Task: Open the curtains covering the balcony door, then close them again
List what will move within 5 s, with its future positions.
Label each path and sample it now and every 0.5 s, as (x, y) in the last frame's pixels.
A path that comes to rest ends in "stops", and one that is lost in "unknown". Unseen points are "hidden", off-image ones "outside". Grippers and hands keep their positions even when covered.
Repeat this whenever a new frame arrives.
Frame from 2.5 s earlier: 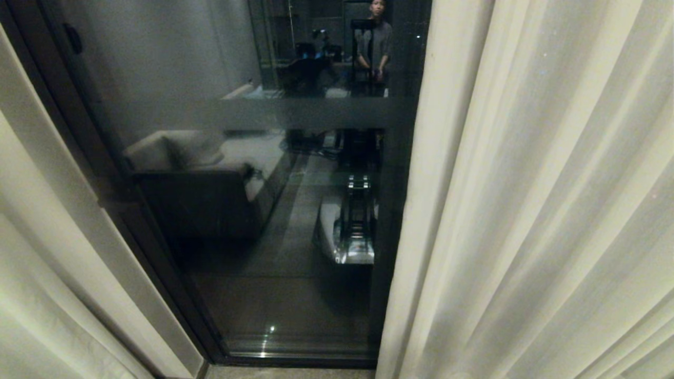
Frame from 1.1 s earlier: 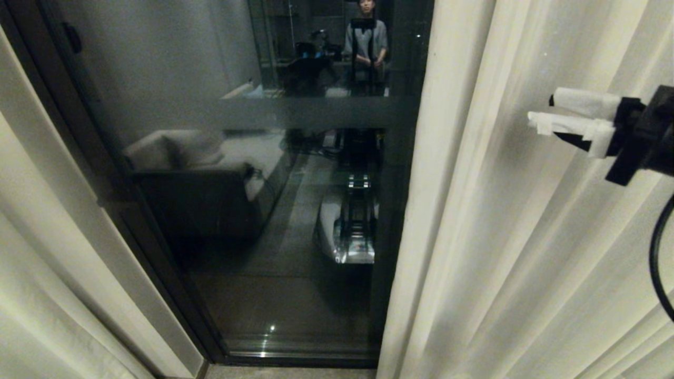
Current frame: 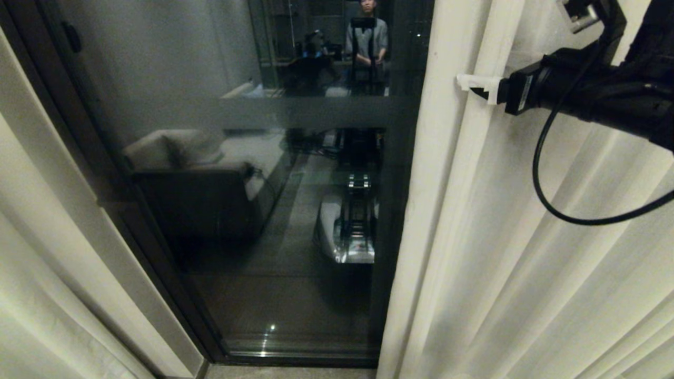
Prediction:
white sheer curtain: (538, 195) (538, 196) (535, 196) (531, 196) (529, 196) (539, 196) (548, 196) (553, 197) stops
robot's right gripper: (486, 62) (476, 50) (463, 47) (457, 48) (479, 27) (526, 20) (560, 6) (603, 22) (630, 18) (629, 24) (628, 30)

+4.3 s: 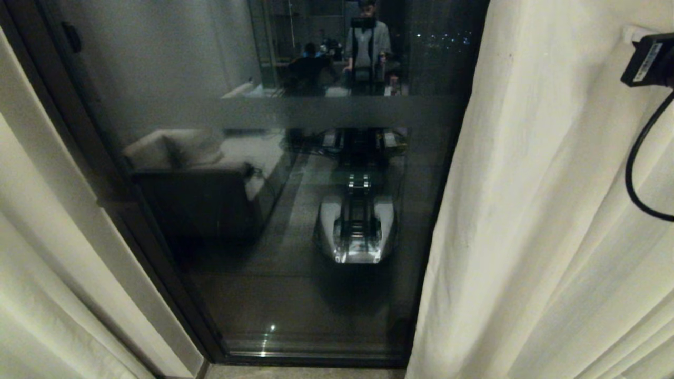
white sheer curtain: (560, 197) (558, 197) (546, 193) (526, 184) (523, 181) (524, 180) (524, 182) (519, 180) (510, 178) (508, 178) (501, 176)
robot's right gripper: (630, 19) (629, 27) (630, 29) (634, 27) (636, 25) (647, 22) (658, 21) (660, 18) (658, 22) (652, 25) (647, 28)

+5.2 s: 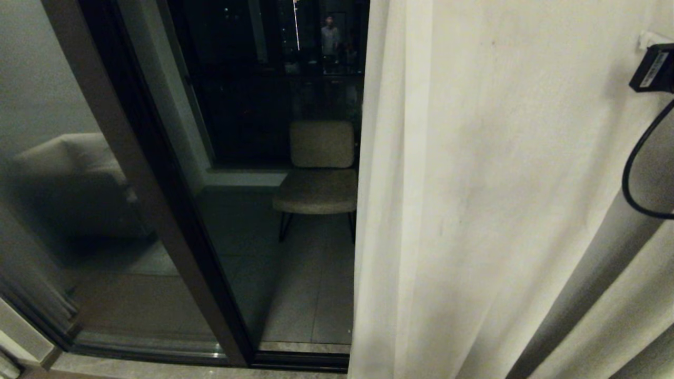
white sheer curtain: (498, 176) (505, 174) (517, 172) (516, 171) (533, 179) (554, 192) (576, 213) stops
robot's right gripper: (646, 29) (645, 31) (644, 31) (655, 18) outside stops

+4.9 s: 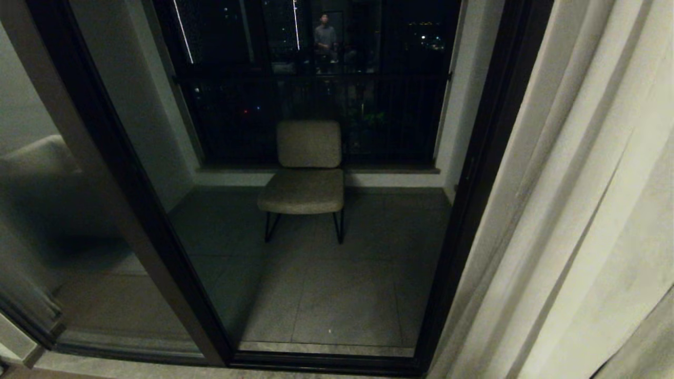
white sheer curtain: (581, 214) (578, 206) (575, 200) (574, 196) (573, 193) stops

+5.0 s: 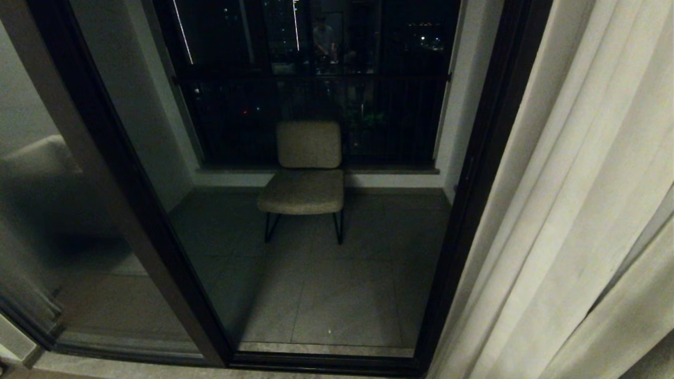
robot's right gripper: outside outside outside outside outside outside (665, 7) (642, 7) (629, 11) stops

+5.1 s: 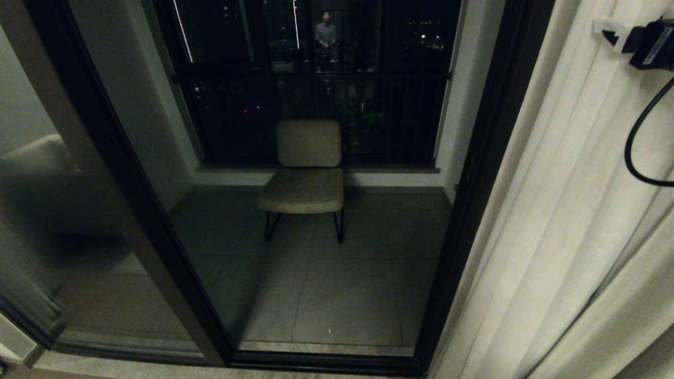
white sheer curtain: (567, 192) (567, 192) (567, 192) (567, 191) (566, 191) (567, 191) (569, 192) (571, 193) (578, 202) (582, 216) (586, 229)
robot's right gripper: (628, 7) (626, 9) (621, 11) (620, 10) (631, 2) (633, 6) (629, 20) (629, 22) (627, 25) stops

